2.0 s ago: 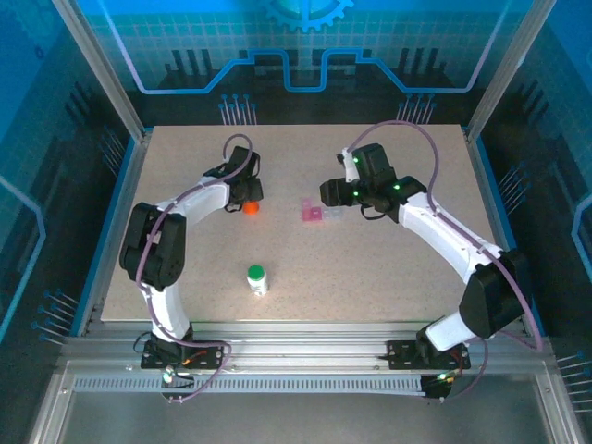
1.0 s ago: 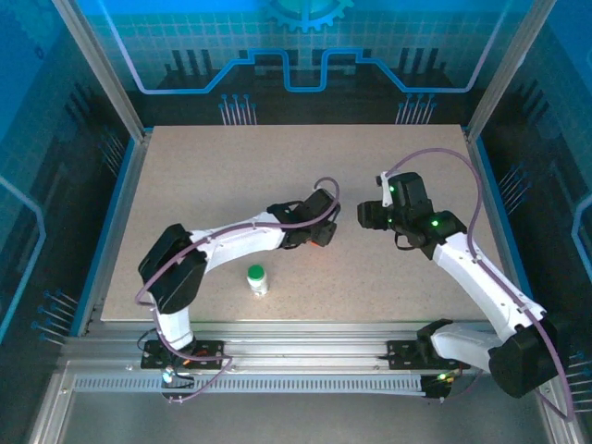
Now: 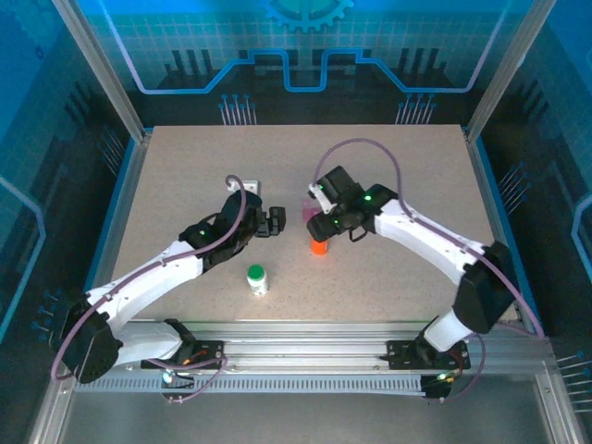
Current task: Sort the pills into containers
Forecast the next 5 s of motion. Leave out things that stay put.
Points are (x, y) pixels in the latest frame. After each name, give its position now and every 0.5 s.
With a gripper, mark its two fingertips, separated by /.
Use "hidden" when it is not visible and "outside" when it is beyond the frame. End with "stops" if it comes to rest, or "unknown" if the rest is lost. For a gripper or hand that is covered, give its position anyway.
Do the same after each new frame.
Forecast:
orange pill bottle: (319, 242) (319, 242) (319, 242) (318, 228) (316, 212) (312, 209) (307, 213) (308, 213) (310, 219) (311, 226) (310, 215)
orange bottle cap: (320, 229) (320, 230) (320, 231) (324, 216) (328, 199) (325, 194) (318, 197) (319, 196) (321, 204) (324, 212) (320, 201)
robot's left gripper: (247, 211)/(278, 212) (247, 216)/(278, 216) (248, 217)/(279, 217) (268, 216)/(296, 225) (301, 216)/(314, 246) (306, 206)/(317, 236) (312, 208)/(320, 234) (313, 212)/(318, 231) (313, 212)/(318, 230) (317, 224)/(318, 243) (313, 222)/(317, 239)
robot's right gripper: (317, 229)/(336, 217) (314, 239)/(331, 227) (313, 236)/(327, 227) (323, 223)/(336, 216) (327, 202)/(338, 192) (318, 203)/(328, 193) (313, 205)/(322, 196) (315, 205)/(324, 196) (315, 207)/(323, 196) (324, 227)/(321, 206) (323, 213)/(320, 173)

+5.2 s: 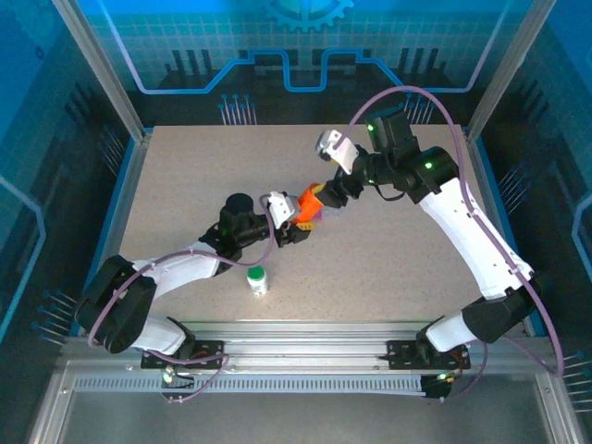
orange pill bottle: (308, 206) (305, 193) (304, 195) (304, 200) (306, 214) (303, 211) (297, 195) (293, 192) (293, 191) (293, 195) (298, 209)
orange bottle cap: (316, 191) (311, 179) (308, 181) (310, 187) (317, 200) (315, 195) (303, 177) (298, 177) (297, 176) (299, 179) (306, 192)
robot's left gripper: (307, 207)/(314, 224) (299, 193)/(311, 206) (298, 190)/(311, 203) (301, 194)/(313, 208) (312, 213)/(316, 231) (310, 213)/(314, 231) (297, 194)/(307, 207) (294, 189)/(306, 202) (294, 187)/(306, 200) (296, 191)/(307, 204) (308, 211)/(310, 229)
robot's right gripper: (315, 191)/(327, 163) (301, 166)/(325, 159) (297, 172)/(317, 169) (301, 182)/(313, 178) (308, 214)/(309, 197) (314, 230)/(314, 193) (306, 171)/(330, 156) (293, 167)/(319, 163) (291, 168)/(310, 165) (294, 175)/(304, 171) (303, 205)/(303, 191)

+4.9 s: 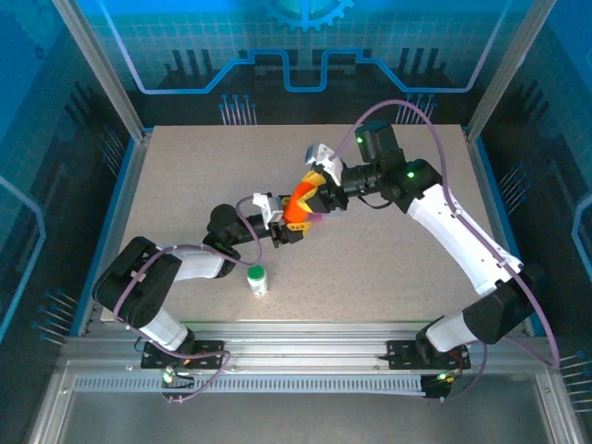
orange pill bottle: (298, 207) (298, 214) (297, 209) (292, 194) (288, 189) (288, 188) (292, 197) (298, 209) (297, 209) (292, 192) (299, 200)
orange bottle cap: (306, 191) (307, 197) (306, 193) (298, 175) (292, 173) (290, 173) (298, 180) (310, 190) (319, 182) (349, 166) (356, 189)
robot's left gripper: (305, 206)/(310, 223) (309, 216)/(309, 234) (308, 213)/(309, 230) (298, 190)/(306, 206) (290, 183)/(302, 196) (289, 182)/(300, 195) (293, 188)/(303, 203) (307, 209)/(308, 227) (306, 210)/(307, 229) (291, 191)/(300, 205) (297, 205)/(307, 217)
robot's right gripper: (301, 200)/(303, 187) (306, 212)/(303, 192) (311, 207)/(310, 175) (289, 172)/(310, 155) (285, 162)/(311, 153) (281, 169)/(304, 162) (286, 179)/(298, 170) (305, 207)/(303, 188) (311, 194)/(310, 174) (341, 167)/(354, 156) (345, 189)/(358, 182)

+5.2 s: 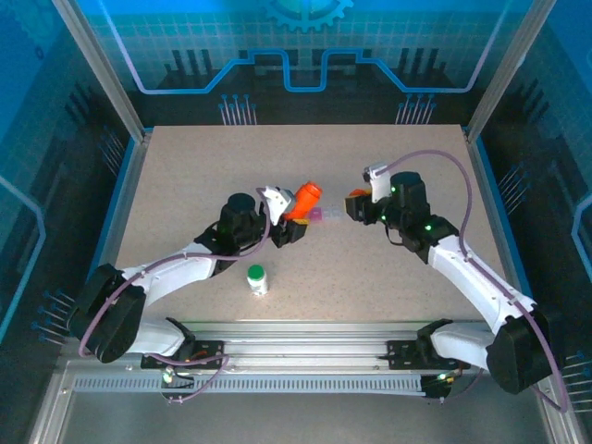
orange pill bottle: (302, 203) (302, 210) (301, 215) (299, 213) (299, 210) (299, 211) (300, 210) stops
orange bottle cap: (359, 197) (360, 201) (360, 204) (356, 206) (355, 206) stops
robot's left gripper: (297, 209)/(308, 221) (295, 219)/(305, 231) (290, 223)/(300, 234) (285, 224)/(295, 235) (284, 219)/(294, 229) (281, 224)/(291, 234) (280, 222)/(290, 233) (280, 221)/(289, 232) (280, 221)/(288, 233) stops
robot's right gripper: (348, 199)/(362, 193) (352, 202)/(366, 197) (349, 205)/(363, 201) (347, 206)/(359, 202) (346, 207)/(358, 203) stops

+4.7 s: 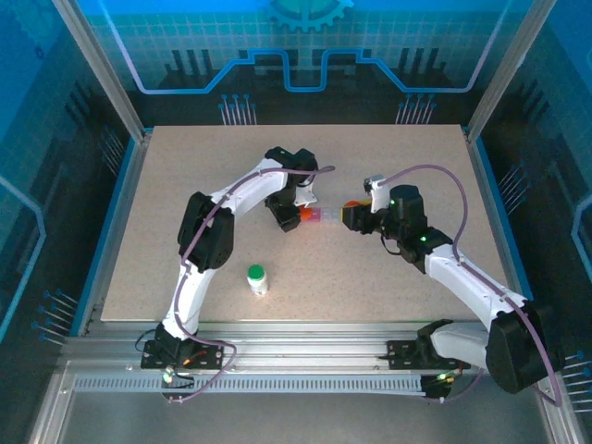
orange pill bottle: (302, 211) (306, 211) (306, 210) (301, 209) (299, 210) (296, 212) (291, 201) (294, 196) (291, 195) (293, 203) (295, 212)
orange bottle cap: (352, 208) (352, 208) (351, 208) (350, 209) (348, 210) (346, 210) (339, 207) (336, 205) (336, 184) (320, 189) (310, 197)
robot's left gripper: (277, 216)/(285, 229) (280, 215)/(288, 228) (280, 214)/(287, 227) (276, 213)/(284, 225) (276, 215)/(284, 227) (277, 213)/(286, 226) (276, 209)/(287, 221) (286, 204)/(297, 216) (296, 192)/(304, 210) (302, 200)/(308, 218) (305, 208)/(308, 227)
robot's right gripper: (344, 209)/(356, 205) (343, 209)/(355, 206) (342, 209)/(354, 206) (341, 210)/(353, 207) (340, 212)/(352, 208) (339, 212)/(351, 209) (330, 209)/(340, 204) (329, 208)/(338, 203) (328, 192)/(333, 177) (305, 196)/(307, 176) (304, 207)/(305, 187)

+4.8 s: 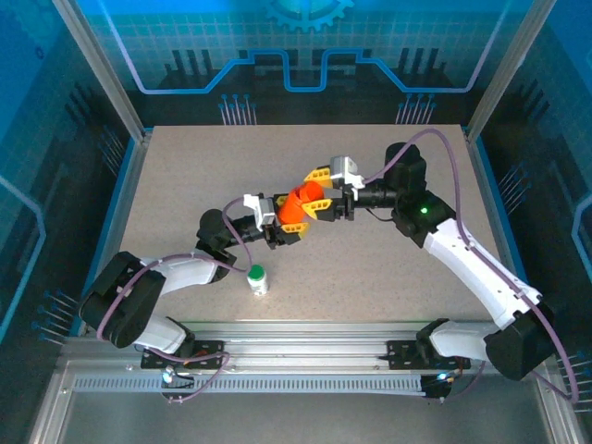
orange pill bottle: (293, 207) (297, 219) (298, 231) (292, 213) (289, 199) (295, 203) (297, 202) (299, 207) (300, 212) (300, 216) (301, 218)
orange bottle cap: (311, 191) (310, 204) (313, 217) (303, 199) (297, 184) (305, 190) (311, 189) (312, 195) (313, 200) (314, 203) (314, 205)
robot's left gripper: (303, 205)/(308, 224) (309, 219)/(309, 239) (309, 230)/(307, 249) (295, 199)/(303, 216) (289, 194)/(299, 210) (295, 197)/(304, 213) (297, 196)/(306, 213) (301, 203)/(308, 221) (304, 213)/(309, 232) (305, 215)/(309, 234) (301, 210)/(308, 228)
robot's right gripper: (304, 204)/(305, 185) (305, 221)/(301, 201) (308, 234)/(302, 214) (288, 192)/(297, 180) (289, 182)/(302, 177) (291, 181)/(310, 177) (301, 171)/(321, 167) (314, 197)/(322, 177) (313, 221)/(310, 193) (313, 221)/(310, 199) (307, 211)/(309, 197)

